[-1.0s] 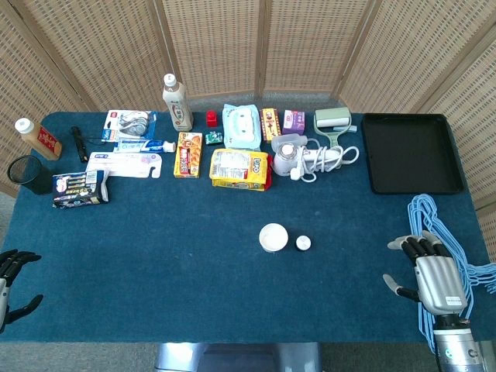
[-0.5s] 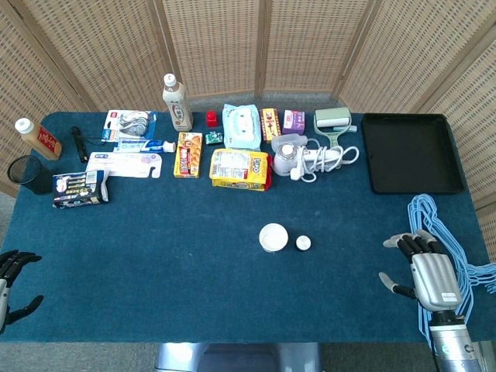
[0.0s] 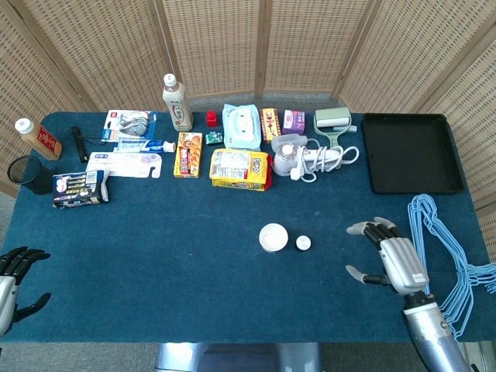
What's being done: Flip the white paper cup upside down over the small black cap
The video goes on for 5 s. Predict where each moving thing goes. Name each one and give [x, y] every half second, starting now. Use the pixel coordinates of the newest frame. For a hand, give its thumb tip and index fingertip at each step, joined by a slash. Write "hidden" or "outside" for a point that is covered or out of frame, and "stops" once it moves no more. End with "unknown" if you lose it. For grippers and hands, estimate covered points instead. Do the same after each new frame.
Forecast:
white paper cup: [273, 238] [273, 238] [273, 238] [273, 238] [273, 238] [273, 238] [273, 238] [270, 242] [260, 257] [269, 259] [272, 259]
left robot hand: [50, 295]/[50, 256] [56, 291]/[57, 253] [60, 286]/[64, 248] [63, 282]/[66, 245] [63, 282]/[67, 245] [63, 281]/[66, 244] [61, 281]/[65, 244] [61, 281]/[64, 244] [59, 281]/[62, 244] [58, 282]/[60, 244] [55, 283]/[58, 245]
right robot hand: [346, 267]/[347, 230] [298, 262]/[292, 216] [269, 261]/[261, 218] [271, 253]/[266, 212] [273, 254]/[268, 215] [271, 254]/[269, 219] [269, 253]/[268, 223] [265, 255]/[266, 228] [257, 266]/[260, 240] [263, 272]/[262, 236] [265, 273]/[260, 239]

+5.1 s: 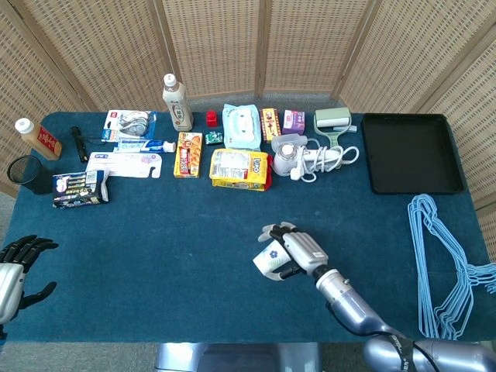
white paper cup: [272, 259] [272, 259] [272, 259] [272, 259] [272, 259] [274, 258] [268, 260] [271, 248] [283, 240] [294, 239] [304, 242]
left robot hand: [55, 283]/[58, 246] [51, 284]/[53, 246] [47, 285]/[49, 247] [45, 287]/[47, 248] [46, 288]/[47, 250] [45, 289]/[46, 250] stops
right robot hand: [265, 274]/[259, 239] [264, 276]/[252, 245] [265, 276]/[249, 250] [268, 274]/[250, 252] [270, 274]/[250, 253] [270, 272]/[252, 252] [263, 274]/[253, 252] [268, 260]/[259, 235] [282, 251]/[273, 224] [294, 249]/[286, 223] [304, 249]/[297, 213]

